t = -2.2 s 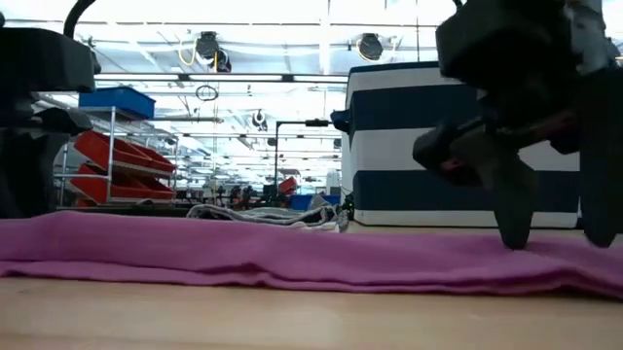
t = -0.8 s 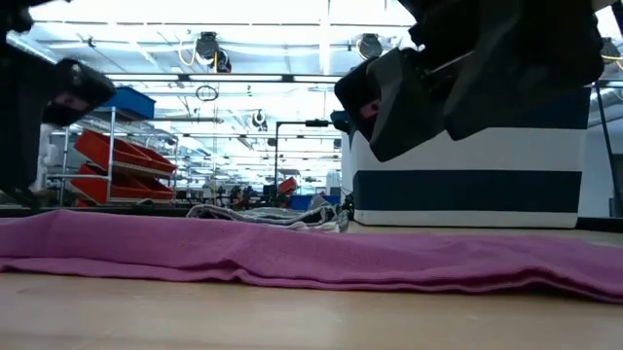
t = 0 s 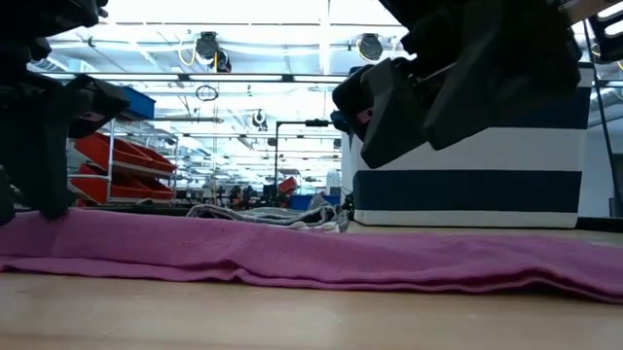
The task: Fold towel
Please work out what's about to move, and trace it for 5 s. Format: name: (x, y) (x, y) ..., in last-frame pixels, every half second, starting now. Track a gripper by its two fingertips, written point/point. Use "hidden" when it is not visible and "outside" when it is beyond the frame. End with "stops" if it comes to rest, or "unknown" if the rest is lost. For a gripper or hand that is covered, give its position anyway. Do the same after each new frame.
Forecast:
robot's left gripper: (62, 212)/(7, 219) (91, 214)/(48, 223) (81, 253)/(34, 267) (70, 267)/(38, 278) (62, 262)/(28, 272) (59, 261)/(25, 268) (73, 232)/(43, 236) outside (18, 237)/outside outside (35, 227)/outside
robot's right gripper: (414, 169)/(362, 182) (411, 169)/(360, 183) (411, 169)/(360, 183) (414, 171)/(363, 185) (422, 185)/(371, 197) (424, 187)/(373, 198) (424, 187)/(373, 198) (426, 189)/(375, 201) (414, 194)/(364, 205) (385, 307)/(338, 304) (451, 291)/(390, 297)

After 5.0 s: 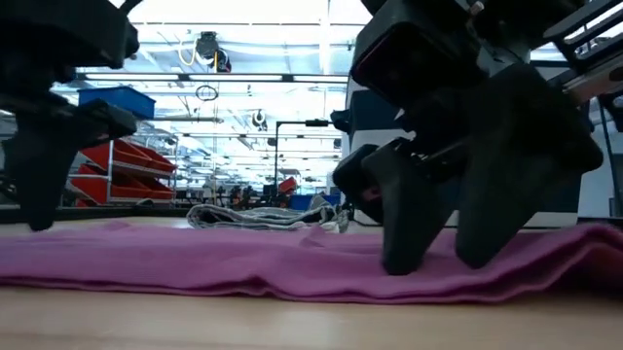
pink cloth towel: (311, 263) (314, 262) (315, 262) (315, 262) (315, 262) (315, 262) (319, 260) (324, 258) (330, 255) (344, 241) (360, 210)
robot's left gripper: (35, 227)/outside (119, 171)/(85, 177) (109, 193)/(82, 203) (131, 185)/(107, 195) (143, 180)/(122, 189) (159, 177)/(142, 184) stops
robot's right gripper: (451, 291)/(390, 297) (410, 155)/(362, 175) (440, 198)/(392, 212) (446, 183)/(405, 195) (517, 209)/(468, 209) (505, 240)/(454, 230) (497, 232)/(446, 221) (500, 263)/(446, 249) (479, 277)/(469, 275) (458, 216)/(457, 216) (441, 138)/(441, 138)

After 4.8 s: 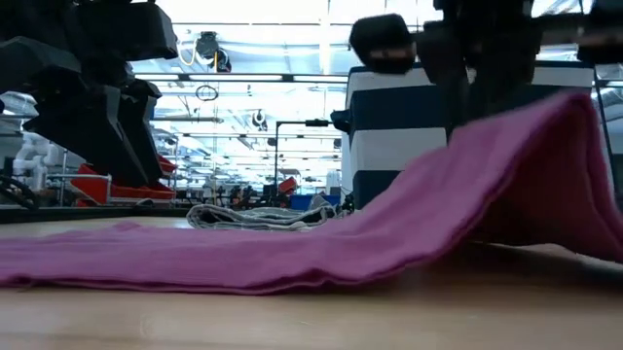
pink cloth towel: (360, 224) (360, 190) (336, 181) (306, 175) (253, 172) (200, 170) (162, 186) (130, 200) (125, 205) (115, 214) (106, 213)
robot's left gripper: (157, 178)/(139, 185) (156, 177)/(138, 185) (158, 177)/(139, 184) (142, 179)/(119, 188) (154, 179)/(134, 187) (125, 168)/(110, 182) (101, 156)/(84, 166) (101, 152)/(84, 162) (101, 152)/(85, 162) (104, 152)/(90, 161) (110, 150)/(97, 158)
robot's right gripper: (447, 170)/(447, 170) (444, 98)/(444, 98) (422, 59)/(422, 59) (375, 36)/(375, 36) (309, 71)/(309, 71) (251, 32)/(251, 32) (211, 75)/(211, 75) (196, 100)/(194, 97) (199, 110)/(187, 97) (164, 173)/(154, 146) (133, 235)/(130, 194)

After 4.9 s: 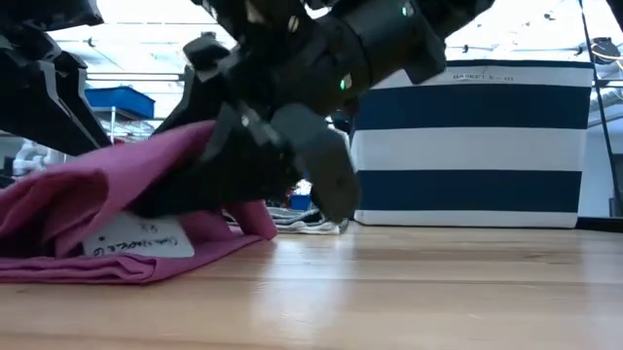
pink cloth towel: (107, 216) (101, 201) (96, 190) (100, 191) (104, 192) (109, 205) (110, 213) (110, 216) (112, 221) (111, 222) (103, 215)
robot's left gripper: (109, 150)/(96, 159) (126, 159)/(113, 166) (129, 167)/(117, 174) (132, 166)/(120, 173) (135, 164)/(124, 171) stops
robot's right gripper: (138, 225)/(132, 187) (80, 165)/(93, 131) (150, 261)/(144, 213) (206, 209)/(199, 167) (196, 205)/(194, 176) (205, 210)/(204, 208) (178, 175)/(178, 173) (222, 213)/(211, 186) (274, 215)/(264, 193) (292, 266)/(263, 248) (217, 243)/(194, 223)

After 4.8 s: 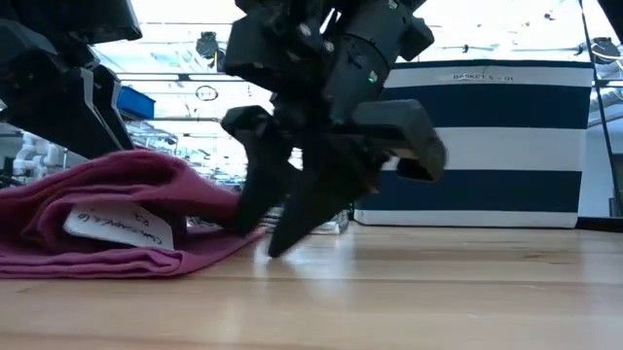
pink cloth towel: (109, 222) (97, 212) (131, 225) (276, 229) (320, 229) (288, 218) (235, 239) (224, 243) (224, 243) (223, 243) (219, 243)
robot's left gripper: (136, 163)/(125, 169) (131, 164)/(118, 173) (132, 164)/(119, 173) (131, 165)/(117, 174) (133, 163)/(120, 173) (135, 163)/(123, 173) (129, 165)/(116, 175) (142, 162)/(133, 170) (145, 160)/(136, 167) (152, 159)/(144, 165) (152, 159)/(144, 165)
robot's right gripper: (262, 269)/(233, 250) (206, 240)/(189, 221) (208, 284)/(201, 268) (379, 284)/(351, 274) (368, 241)/(343, 231) (265, 154)/(249, 148) (248, 208)/(237, 192) (267, 199)/(258, 184) (275, 233)/(267, 219) (272, 239)/(269, 235) (269, 241)/(269, 241)

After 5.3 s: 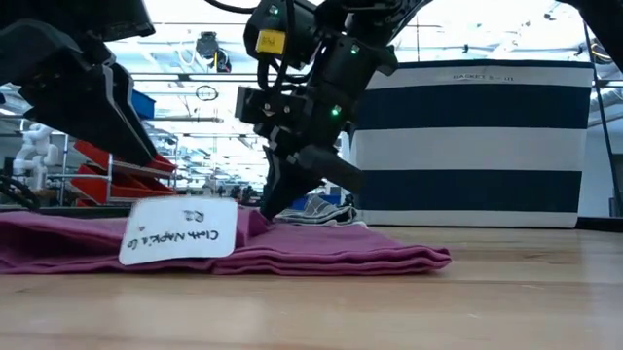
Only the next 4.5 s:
pink cloth towel: (214, 242) (216, 245) (219, 249) (222, 252) (226, 256) (235, 257) (238, 258) (238, 258) (229, 255) (204, 250)
robot's left gripper: (154, 157)/(146, 163) (163, 156)/(157, 161) (164, 157)/(157, 161) (167, 182)/(158, 182) (178, 185)/(171, 185) (197, 187)/(195, 189) (207, 175)/(196, 169) (198, 228)/(170, 223) (199, 230)/(174, 226) (191, 235)/(162, 230)
robot's right gripper: (261, 227)/(261, 227) (269, 232)/(269, 231) (282, 232)/(274, 217) (259, 199)/(249, 193) (263, 276)/(244, 267) (265, 216)/(244, 209) (412, 236)/(357, 231) (529, 261)/(419, 249) (486, 335)/(407, 303) (411, 269)/(408, 268)

